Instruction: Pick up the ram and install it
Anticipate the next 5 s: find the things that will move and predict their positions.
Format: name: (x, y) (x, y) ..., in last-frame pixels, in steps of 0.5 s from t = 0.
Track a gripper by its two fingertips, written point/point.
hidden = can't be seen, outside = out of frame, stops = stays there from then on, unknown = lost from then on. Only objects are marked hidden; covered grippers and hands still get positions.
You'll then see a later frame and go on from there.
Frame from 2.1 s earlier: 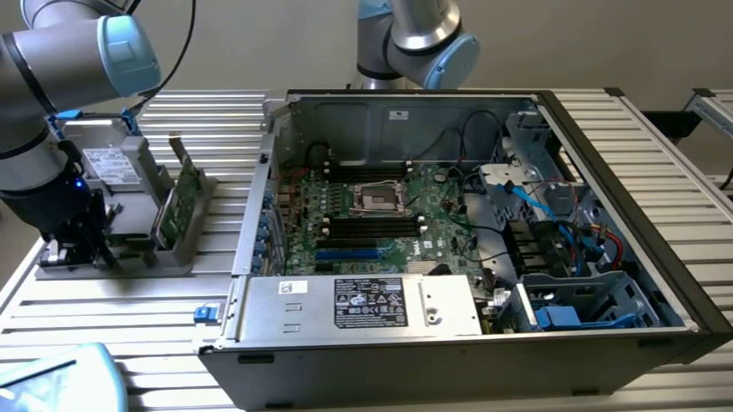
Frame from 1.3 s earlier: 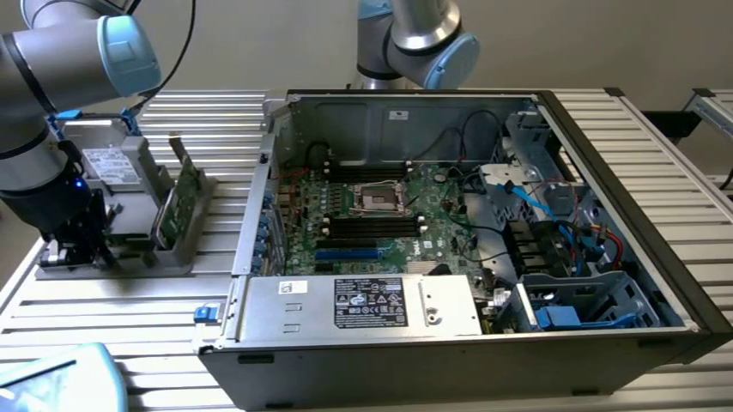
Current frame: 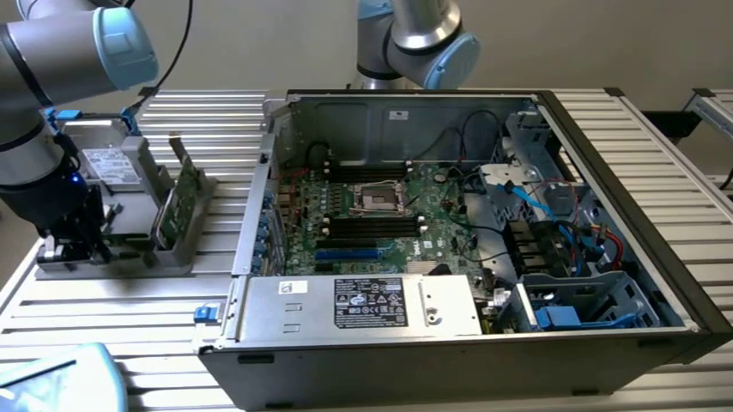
green RAM stick: (90, 255) (87, 251) (82, 246) (78, 237) (77, 227) (80, 216) (86, 206) (93, 195) (101, 182) (110, 171) (120, 160)
gripper: (102, 258)/(101, 261) (99, 254)/(98, 257) (94, 248)/(93, 251) (87, 239)/(86, 241) (89, 229)/(88, 231) (94, 218)/(93, 221) (99, 208)/(98, 211) (106, 198)/(106, 200) (116, 187)/(115, 189) (126, 175)/(125, 177) (137, 163)/(136, 165)

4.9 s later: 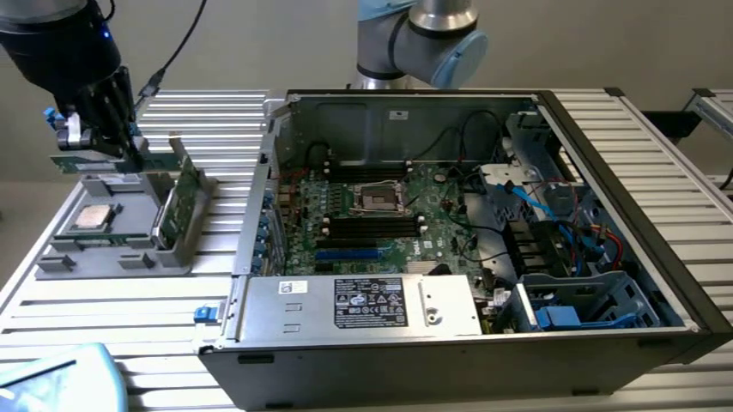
green RAM stick: (118, 162) (126, 152) (143, 137) (159, 125) (179, 117) (199, 111) (221, 109) (243, 109) (262, 109) (279, 109) (297, 110)
gripper: (135, 165)/(134, 168) (147, 153)/(146, 155) (160, 140)/(160, 142) (178, 128)/(177, 130) (197, 119)/(197, 121) (218, 113)/(218, 115) (239, 112)/(239, 114) (260, 111)/(260, 114) (281, 111)/(281, 113) (300, 111)/(300, 114) (316, 112)/(317, 115)

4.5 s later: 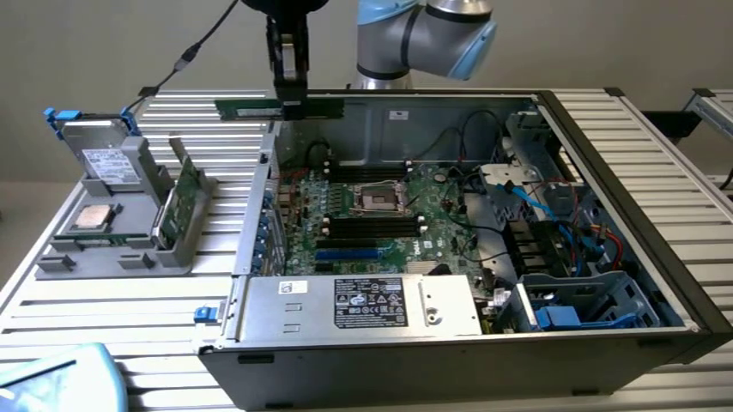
green RAM stick: (279, 109) (297, 110) (315, 111) (333, 112) (341, 114) (347, 116) (355, 120) (365, 124) (376, 127) (385, 132) (388, 134)
gripper: (300, 111)/(300, 114) (316, 112)/(317, 115) (335, 113)/(335, 115) (349, 114)/(350, 117) (355, 116)/(355, 118) (360, 118)/(360, 121) (366, 122)/(366, 124) (376, 126)/(376, 128) (387, 129)/(387, 131) (397, 133)/(397, 135) (398, 135)/(398, 138)

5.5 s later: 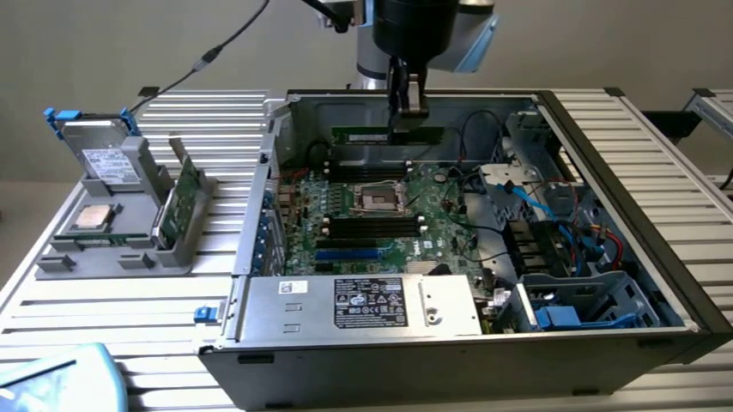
green RAM stick: (387, 135) (387, 136) (387, 137) (387, 137) (387, 139) (386, 143) (385, 148) (383, 154) (382, 159) (382, 165) (381, 171)
gripper: (397, 137)/(397, 139) (396, 138)/(396, 140) (396, 138)/(396, 140) (396, 138)/(396, 140) (396, 138)/(396, 141) (395, 144)/(395, 146) (394, 150)/(395, 152) (393, 155)/(394, 157) (393, 161)/(393, 163) (392, 166)/(392, 168) (391, 171)/(392, 173)

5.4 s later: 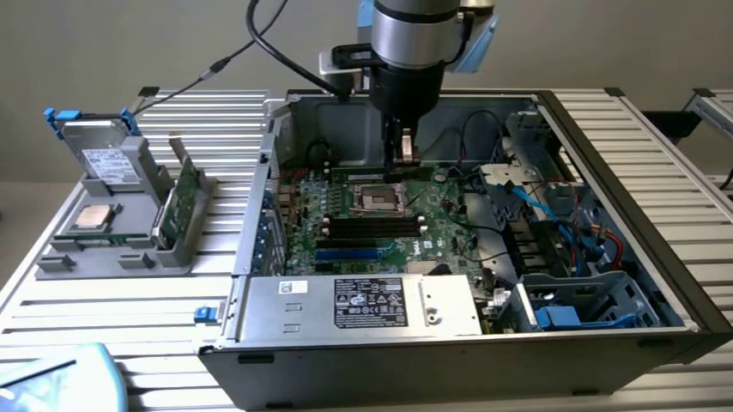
green RAM stick: (380, 175) (380, 180) (380, 185) (379, 190) (378, 194) (376, 199) (375, 203) (374, 207) (374, 210) stops
gripper: (391, 175)/(391, 177) (390, 180)/(391, 182) (390, 185)/(390, 187) (389, 190)/(390, 192) (388, 194)/(389, 196) (387, 198)/(387, 200) (385, 201)/(386, 203) (384, 205)/(385, 207) (383, 209)/(383, 211) (383, 213)/(383, 215) (382, 215)/(383, 217)

